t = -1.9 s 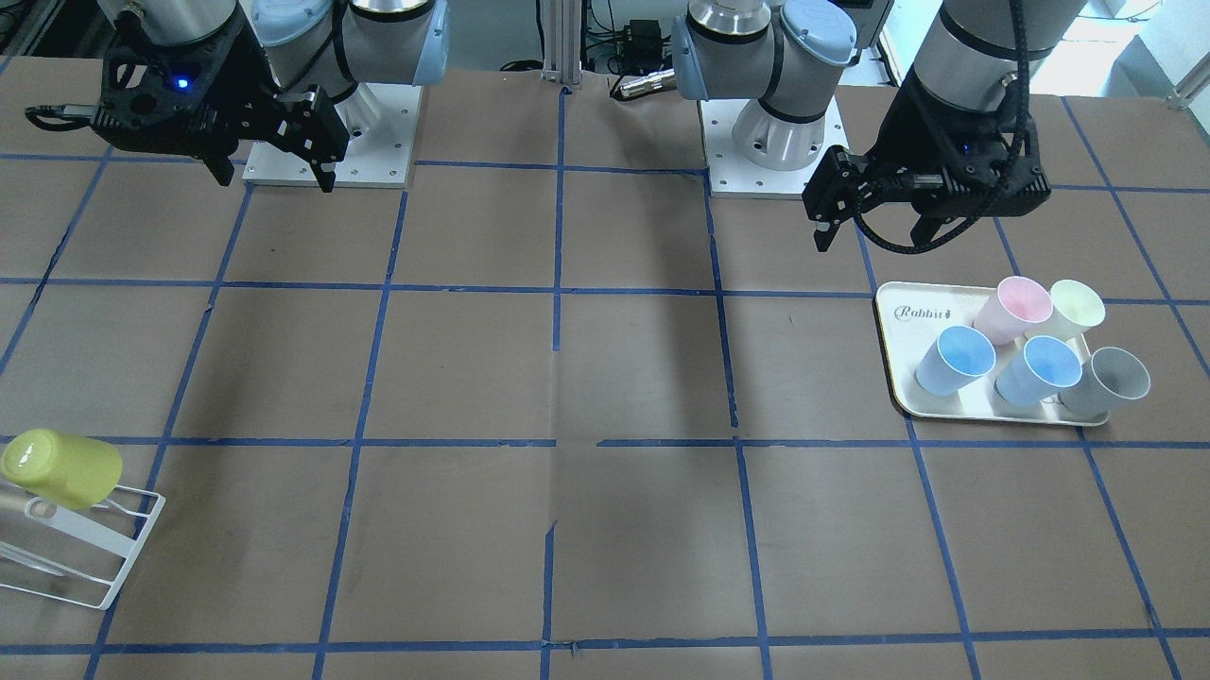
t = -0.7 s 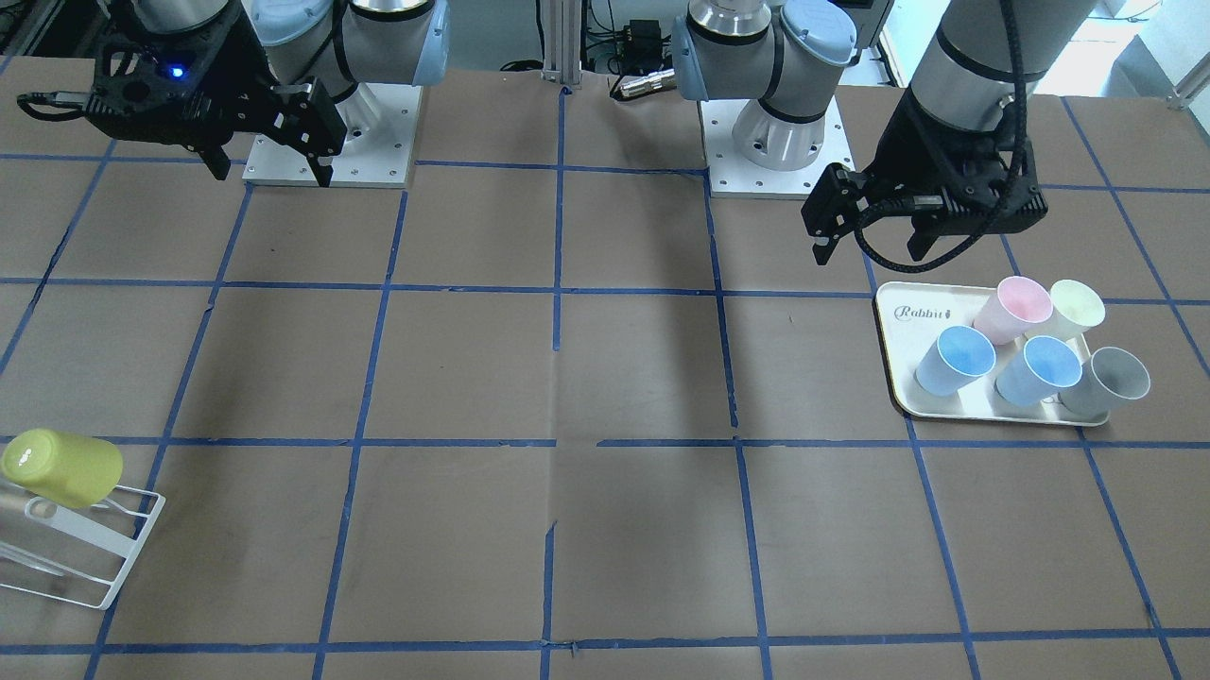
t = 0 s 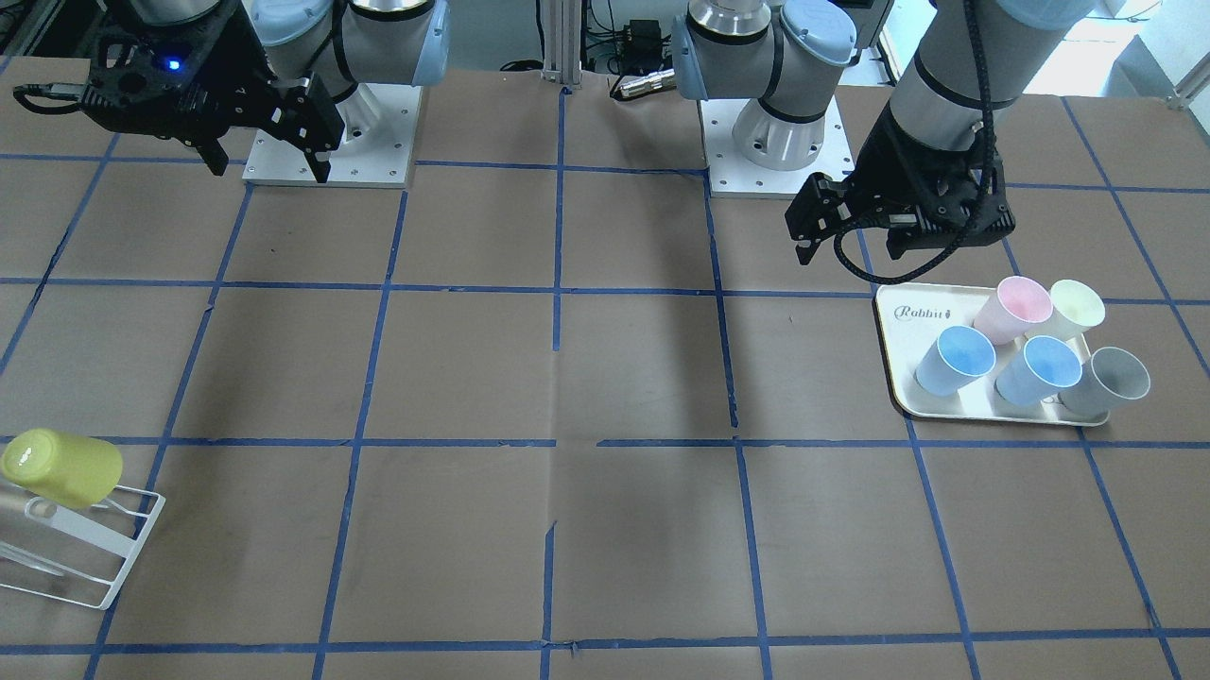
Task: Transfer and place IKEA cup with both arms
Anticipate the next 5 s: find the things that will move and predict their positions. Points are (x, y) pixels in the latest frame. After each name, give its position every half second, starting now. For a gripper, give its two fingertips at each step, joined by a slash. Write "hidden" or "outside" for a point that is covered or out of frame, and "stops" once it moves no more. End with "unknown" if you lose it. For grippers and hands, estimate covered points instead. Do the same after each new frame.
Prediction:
robot's left gripper: (888, 253)/(806, 258) (916, 274)/(834, 281) (910, 272)/(823, 275) (916, 297)/(828, 299) (905, 290)/(817, 290) (886, 311)/(797, 308) (863, 310)/(773, 305) (844, 292)/(751, 284) (837, 298)/(745, 289) stops
robot's right gripper: (326, 180)/(234, 175) (328, 184)/(237, 178) (327, 184)/(236, 178) (322, 186)/(230, 180) (315, 188)/(224, 181) (249, 211)/(160, 199) (149, 303)/(64, 289) (112, 397)/(28, 384) (88, 450)/(7, 436) (96, 461)/(17, 448) (97, 458)/(19, 443)

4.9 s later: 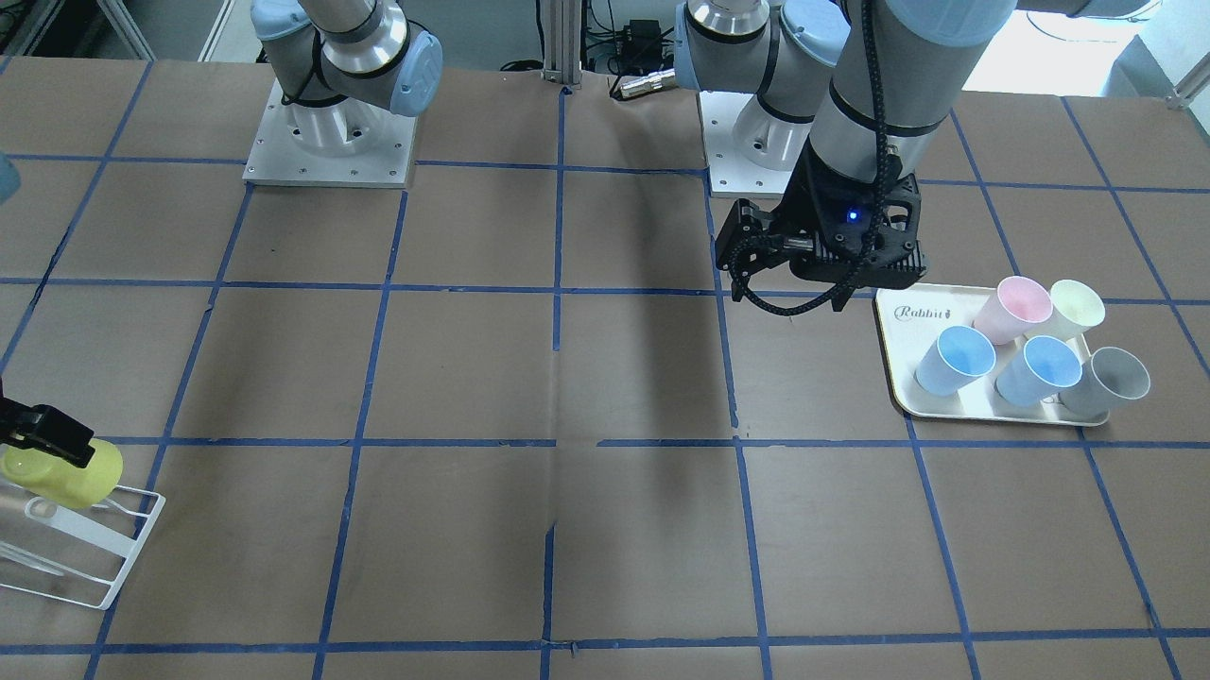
robot's right gripper: (97, 458)/(19, 444) (104, 464)/(26, 450) (110, 467)/(34, 453) (103, 475)/(27, 461) (104, 477)/(30, 463) (100, 477)/(35, 465) (101, 475)/(41, 463) (107, 472)/(39, 460) (109, 470)/(48, 459) stops

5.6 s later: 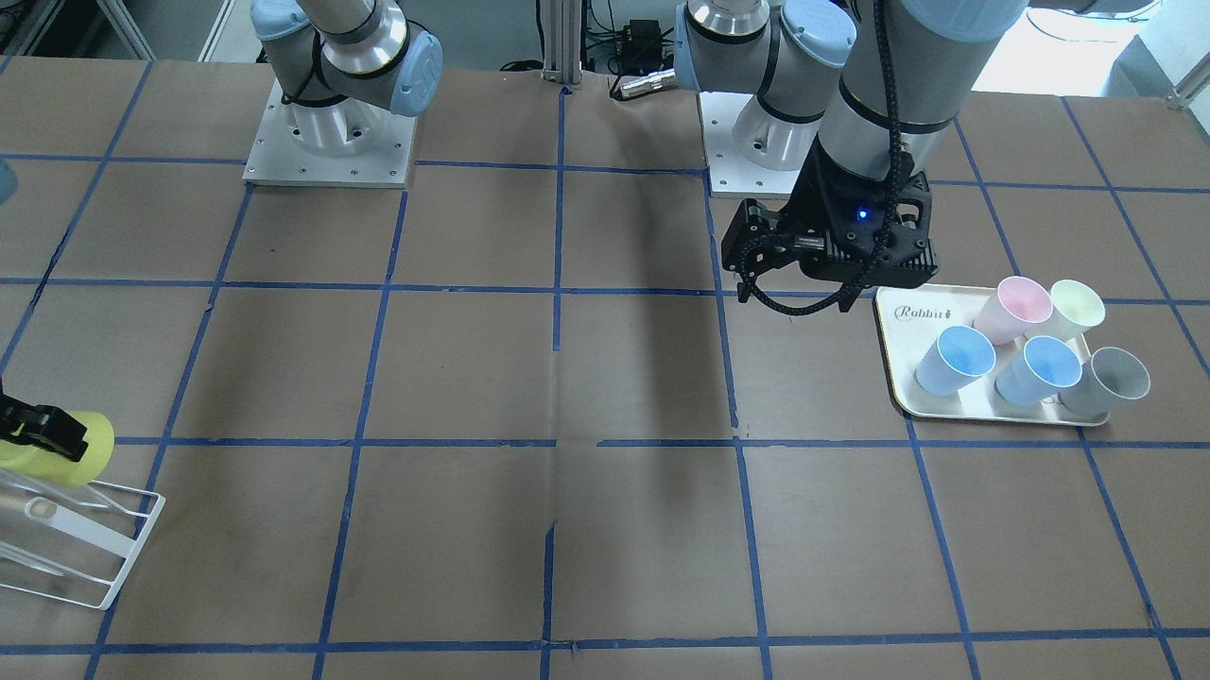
yellow-green cup: (53, 446) (36, 427) (50, 392) (68, 355) (183, 309) (349, 259) (491, 216) (498, 209) (504, 203) (518, 192) (535, 180)
robot's left gripper: (838, 303)/(747, 295) (839, 303)/(747, 295) (839, 303)/(748, 295) (836, 301)/(746, 293) (768, 289)/(689, 261) (636, 237)/(584, 165) (580, 209)/(554, 112) (589, 190)/(571, 77) (620, 170)/(598, 39) (586, 193)/(556, 67) (572, 189)/(538, 59)
robot's right gripper: (92, 451)/(33, 441) (72, 433)/(11, 422) (55, 402)/outside (74, 354)/(8, 345) (229, 322)/(184, 329) (415, 267)/(391, 276) (494, 220)/(487, 221) (499, 224)/(495, 217) (502, 222)/(500, 209) (517, 196)/(516, 186) (543, 185)/(538, 174)

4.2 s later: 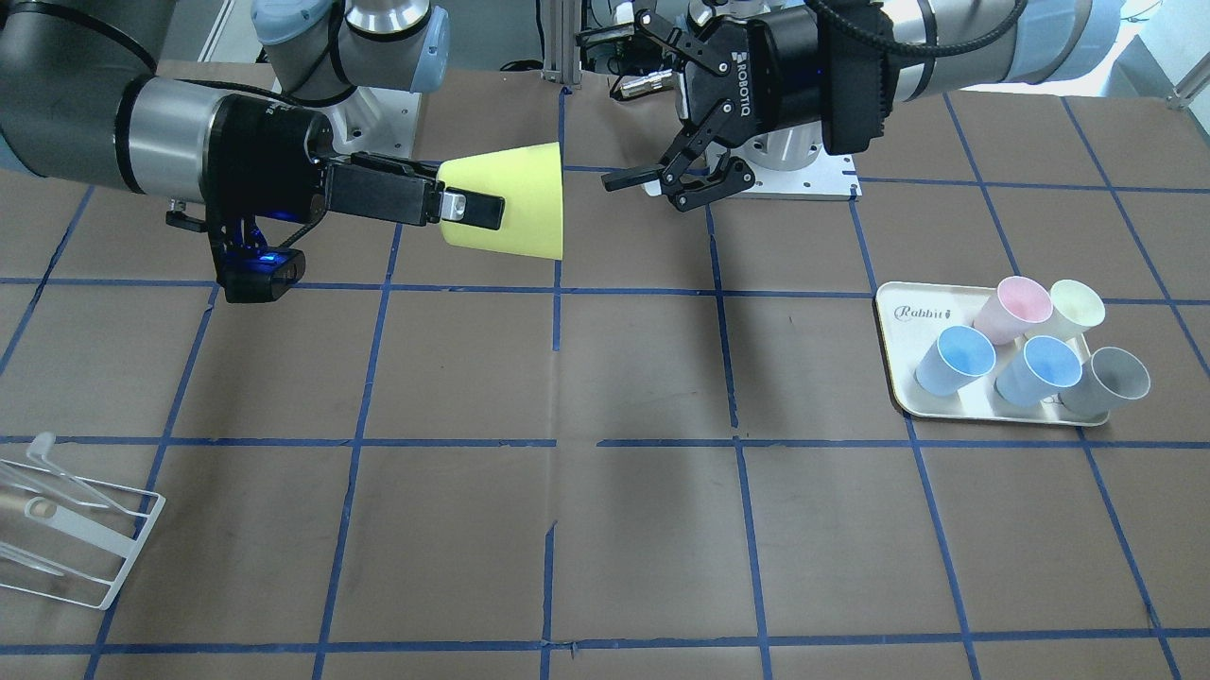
yellow-green cup: (507, 200) (524, 188) (541, 176) (554, 166) (554, 168) (557, 163) (562, 157) (619, 190) (745, 262) (878, 316) (968, 319)
robot's left gripper: (602, 178)/(576, 49) (584, 193)/(552, 65) (561, 189)/(526, 61) (553, 193)/(519, 70) (539, 170)/(513, 79) (519, 124)/(517, 116) (522, 122)/(520, 115) (575, 152)/(573, 146) (686, 254)/(683, 251) (867, 321)/(864, 320) (971, 314)/(967, 313)
robot's right gripper: (504, 214)/(503, 202) (529, 190)/(526, 180) (546, 183)/(540, 172) (550, 180)/(545, 166) (549, 181)/(544, 166) (548, 181)/(543, 165) (532, 187)/(529, 161) (473, 220)/(484, 183) (397, 271)/(404, 227) (349, 252)/(324, 211) (312, 225)/(258, 189)

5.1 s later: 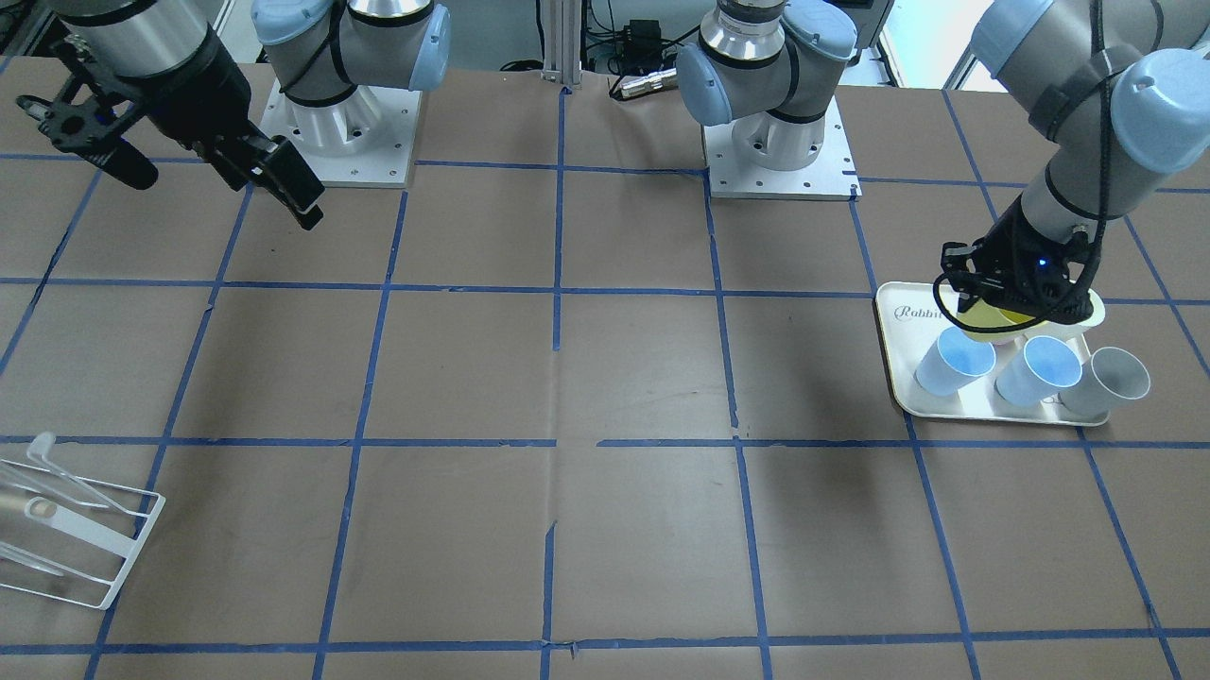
yellow-green cup: (994, 319) (966, 300) (937, 280) (926, 280) (921, 285) stops
robot's left gripper: (966, 306)/(962, 305) (935, 283)/(932, 282) (911, 268)/(908, 267) (897, 282)/(894, 281) (897, 287)/(894, 287) (902, 292)/(893, 291) (947, 288)/(886, 279) (915, 226)/(840, 218) (798, 161)/(717, 151) (800, 187)/(710, 175) (850, 234)/(756, 222)
robot's right gripper: (318, 226)/(255, 192) (342, 253)/(268, 228) (348, 215)/(270, 195) (341, 193)/(258, 176) stops

